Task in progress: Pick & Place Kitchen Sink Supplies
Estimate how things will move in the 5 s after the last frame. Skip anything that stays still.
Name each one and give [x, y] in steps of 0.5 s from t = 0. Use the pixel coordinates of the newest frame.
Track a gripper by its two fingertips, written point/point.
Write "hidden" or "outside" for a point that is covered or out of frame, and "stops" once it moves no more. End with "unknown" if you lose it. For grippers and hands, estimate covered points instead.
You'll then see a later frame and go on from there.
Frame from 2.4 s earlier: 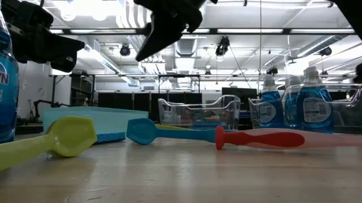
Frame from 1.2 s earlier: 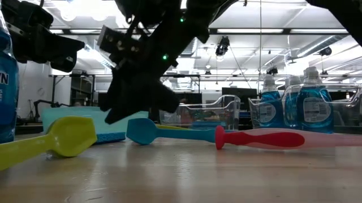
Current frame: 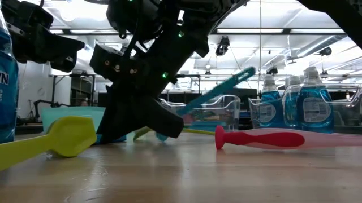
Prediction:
blue sponge: [97, 139] [96, 121] [117, 98] [142, 86] [166, 77] [191, 68] [198, 89] [205, 109] [207, 115] [207, 117] [207, 119]
blue dish brush: [205, 105] [198, 130] stops
robot's right gripper: [104, 142]/[101, 136] [106, 122]/[106, 122] [120, 82]/[120, 82] [151, 79]/[151, 79] [173, 62]/[173, 62] [190, 61]/[190, 61] [201, 87]/[201, 87] [203, 104]/[203, 104] [205, 110]/[205, 110] stops

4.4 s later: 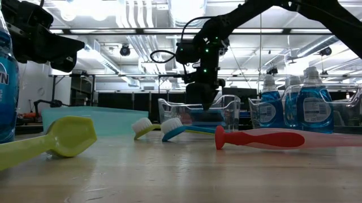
robot's right gripper: [206, 111]/[206, 111] [205, 112]/[206, 111] [204, 105]/[207, 103] [185, 84]/[187, 83] [184, 73]/[186, 73] [192, 67]/[193, 67] [198, 61]/[199, 63] [215, 66]/[214, 68] [226, 67]/[224, 70] [227, 24]/[226, 28] [240, 8]/[240, 8]

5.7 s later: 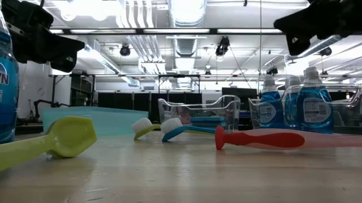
robot's left gripper: [79, 48]/[79, 48] [79, 47]/[79, 47] [79, 48]/[79, 48] [79, 48]/[79, 48] [79, 48]/[79, 47] [79, 48]/[79, 48] [79, 48]/[79, 48] [79, 48]/[79, 48] [79, 31]/[79, 31] [87, 30]/[87, 30] [89, 22]/[86, 15]
robot's right gripper: [272, 25]/[272, 25] [287, 43]/[287, 43] [289, 44]/[289, 44] [290, 51]/[290, 51] [307, 30]/[307, 30] [303, 37]/[303, 37] stops

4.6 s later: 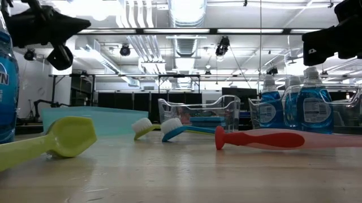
blue sponge: hidden hidden hidden hidden hidden hidden hidden hidden hidden [100, 50] [133, 44]
robot's left gripper: [87, 25]/[87, 25] [90, 23]/[87, 12] [55, 47]/[49, 31] outside outside outside outside outside outside [67, 47]/[67, 47] [129, 40]/[129, 40]

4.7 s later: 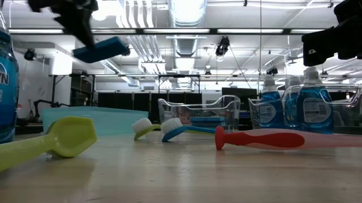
blue sponge: [100, 50] [154, 41] [173, 50] [191, 60] [201, 78] [201, 97] [203, 107] [203, 115] [203, 120] stops
robot's left gripper: [93, 45]/[93, 45] [146, 36]/[146, 36] [167, 40]/[167, 40] [186, 55]/[186, 55] [199, 70]/[199, 70] [197, 94]/[197, 94] [199, 99]/[199, 99] [200, 98]/[199, 100] [193, 80]/[192, 83] [202, 50]/[201, 49] [194, 61]/[191, 60]

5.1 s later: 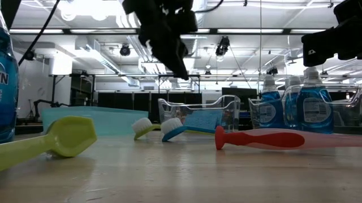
green dish brush: [179, 129] [179, 129] [179, 129] [179, 129] [180, 130] [182, 119] [169, 87] [136, 61] [108, 76] [101, 106] hidden
robot's left gripper: [189, 71]/[186, 70] [193, 92]/[192, 91] [194, 108]/[195, 108] [192, 120]/[191, 120] [186, 129]/[185, 130] [188, 123]/[187, 123] [180, 84]/[180, 83] [132, 56]/[132, 56] [103, 74]/[104, 74] [98, 111]/[99, 112] [102, 127]/[102, 128]

